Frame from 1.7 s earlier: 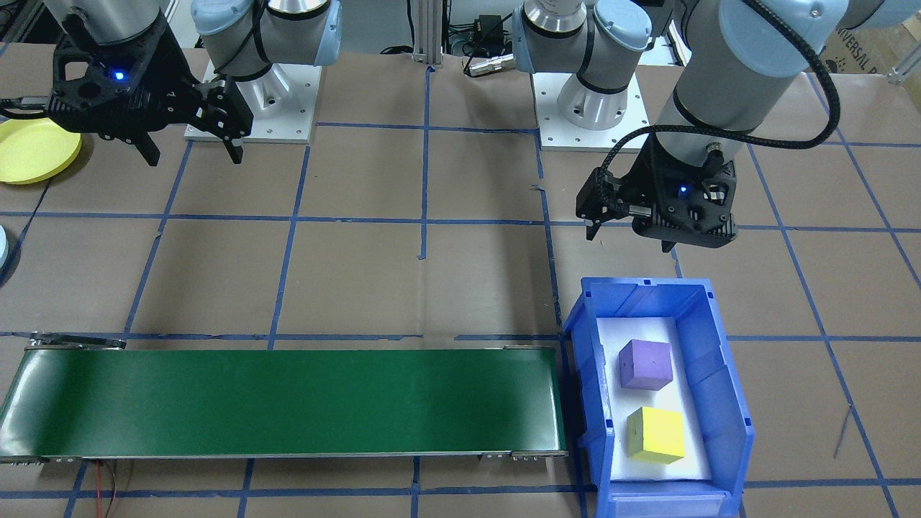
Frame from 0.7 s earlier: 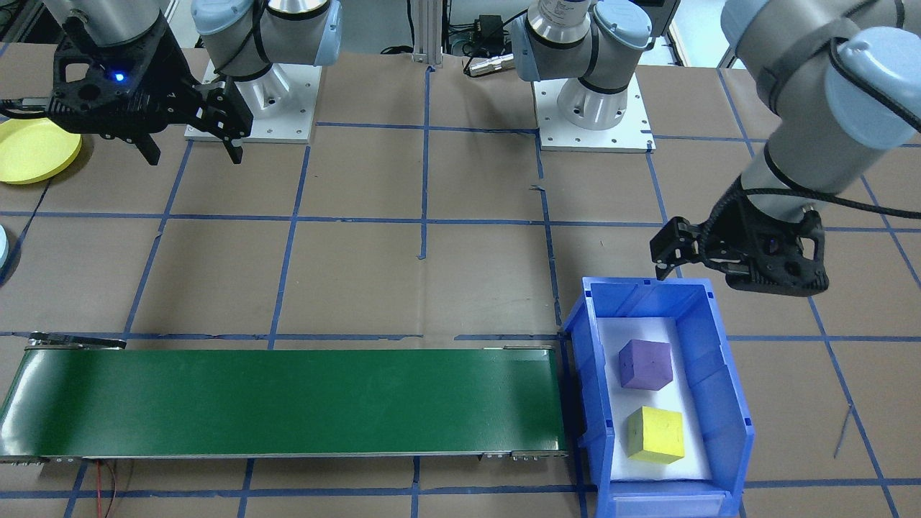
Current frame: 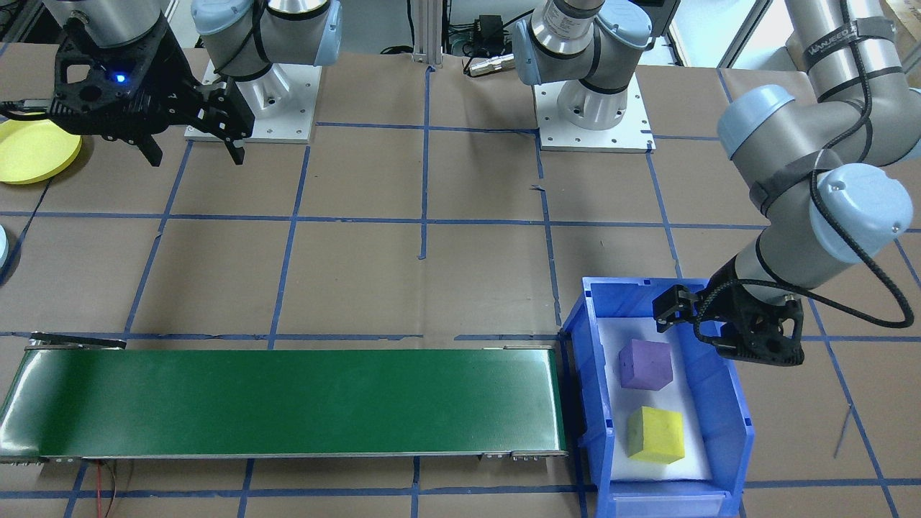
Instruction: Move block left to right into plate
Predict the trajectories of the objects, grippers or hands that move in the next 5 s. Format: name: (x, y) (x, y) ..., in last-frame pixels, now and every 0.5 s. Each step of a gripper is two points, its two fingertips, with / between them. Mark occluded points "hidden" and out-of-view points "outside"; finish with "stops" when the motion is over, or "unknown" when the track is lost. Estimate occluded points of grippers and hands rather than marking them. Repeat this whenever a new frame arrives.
purple cube: (646, 364) (646, 364) (647, 365) (651, 366) (654, 355) (640, 339) (584, 361) (528, 383) (501, 389) (482, 392) (459, 393)
right gripper: (662, 329)/(727, 353) (643, 342)/(700, 367) (632, 353)/(683, 380) (637, 363)/(686, 389) (637, 353)/(689, 371) (615, 332)/(674, 338) (558, 356)/(613, 365) (501, 381)/(551, 393) (539, 389)/(597, 403) (603, 392)/(671, 408) (616, 408)/(681, 425)

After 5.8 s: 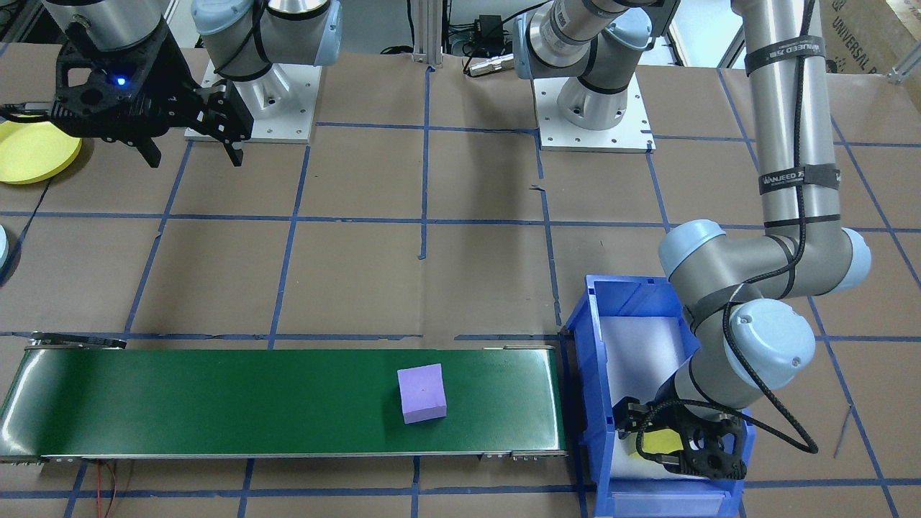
purple cube: (422, 393) (398, 393) (374, 394) (351, 394) (326, 394) (301, 394) (276, 394) (251, 394) (225, 394) (201, 394) (176, 394)
yellow cube: (661, 436) (634, 420) (607, 404) (580, 388) (552, 394) (524, 401) (496, 407) (472, 407) (448, 407) (424, 408) (401, 409)
left gripper: (154, 167)/(237, 165) (153, 167)/(236, 165) (152, 167)/(236, 165) (151, 167)/(235, 165) (151, 167)/(235, 165) (151, 167)/(235, 165) (141, 179)/(225, 177) (88, 245)/(169, 243) (34, 312)/(113, 309) (35, 362)/(108, 357) (61, 403)/(127, 396)
right gripper: (625, 436)/(679, 458) (602, 417)/(658, 433) (580, 398)/(636, 408) (558, 379)/(614, 384) (544, 373)/(601, 378) (530, 366)/(589, 373) (522, 350)/(584, 356) (545, 285)/(613, 289) (568, 220)/(643, 222) (580, 202)/(656, 203) (586, 204)/(662, 206)

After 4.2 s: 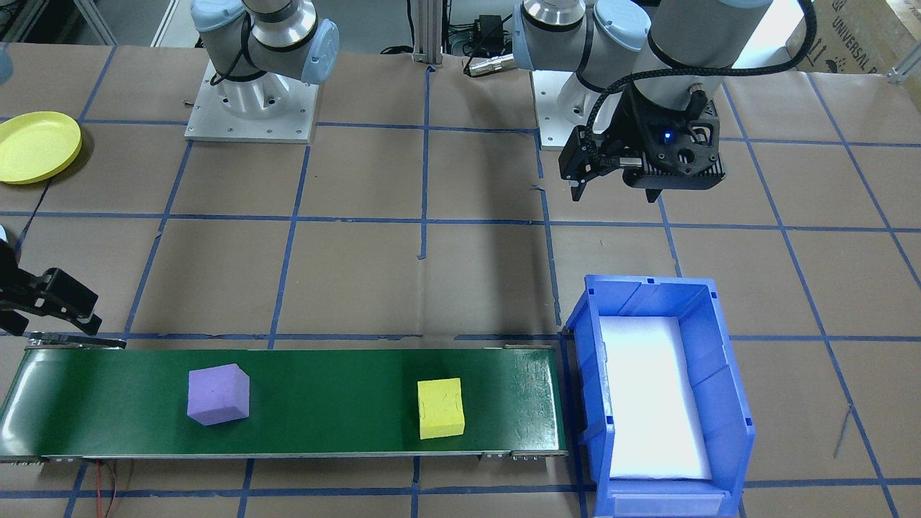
purple cube: (217, 394) (193, 394) (169, 394) (144, 394) (121, 394) (87, 397) (65, 400) hidden hidden hidden hidden
yellow cube: (440, 407) (417, 408) (393, 409) (369, 409) (344, 409) (321, 409) (298, 409) (274, 409) (249, 409) (225, 409) (201, 409)
left gripper: (17, 332)/(95, 329) (43, 375)/(114, 369) (66, 404)/(131, 397) (80, 405)/(142, 397) (82, 400)/(144, 391) (57, 395)/(117, 392) (32, 391)/(91, 396) outside outside outside outside

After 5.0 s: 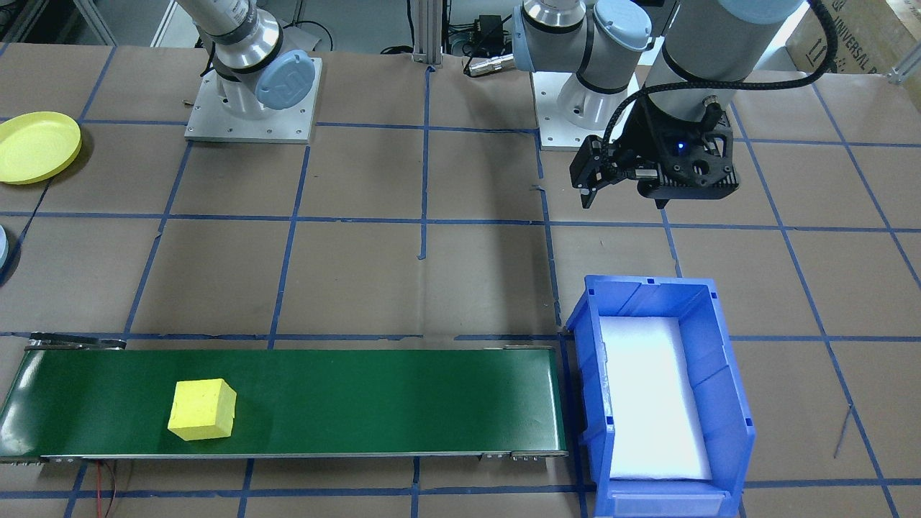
yellow cube: (202, 409) (177, 409) (152, 409) (128, 409) (95, 392) (61, 374) (39, 331) (29, 258) (20, 185) (19, 144) (32, 147)
left gripper: outside outside outside (66, 401)/(129, 390) (43, 388)/(105, 382) (18, 373)/(80, 373) (4, 332)/(59, 334) (2, 259)/(43, 260) (1, 186)/(28, 186) (0, 139)/(20, 138) (0, 133)/(25, 129)

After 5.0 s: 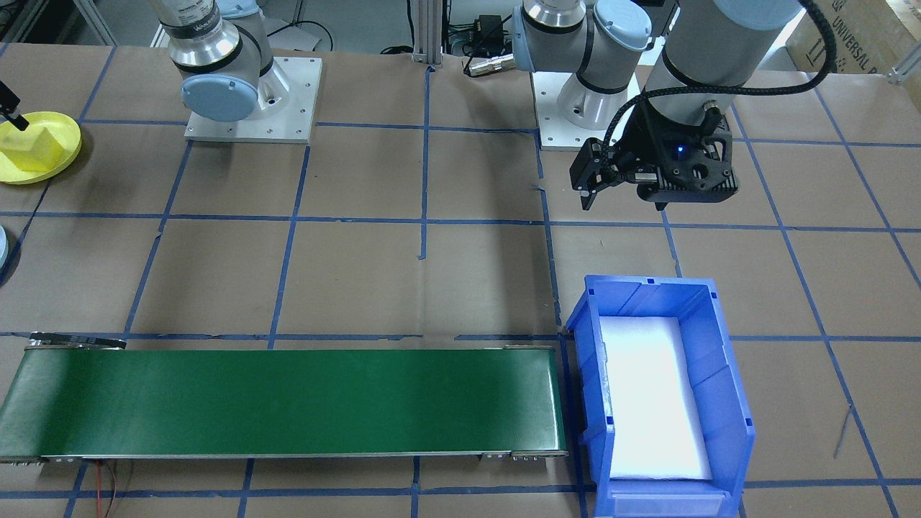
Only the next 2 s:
left gripper: (0, 132)/(24, 128) (2, 150)/(44, 155) (5, 167)/(64, 182) (63, 172)/(137, 182) (163, 167)/(249, 157)

